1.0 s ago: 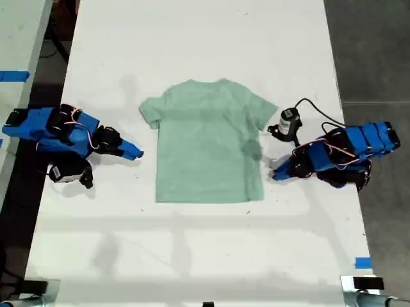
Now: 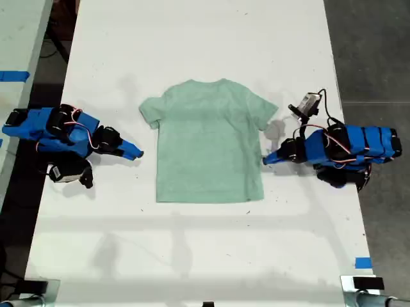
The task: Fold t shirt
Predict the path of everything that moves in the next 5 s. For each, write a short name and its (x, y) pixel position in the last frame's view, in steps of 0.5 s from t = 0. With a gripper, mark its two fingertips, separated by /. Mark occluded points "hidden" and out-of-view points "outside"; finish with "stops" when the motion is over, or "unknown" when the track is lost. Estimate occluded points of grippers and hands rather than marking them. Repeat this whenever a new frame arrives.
robot's right gripper: (266, 163)/(266, 163) (282, 112)/(270, 108) (288, 110)/(272, 102) (282, 111)/(272, 104) (278, 108)/(277, 108) (261, 85)/(260, 85) (217, 104)/(216, 104) (209, 125)/(207, 125) (223, 103)/(209, 102) (274, 138)/(270, 136) (273, 150)/(272, 149)

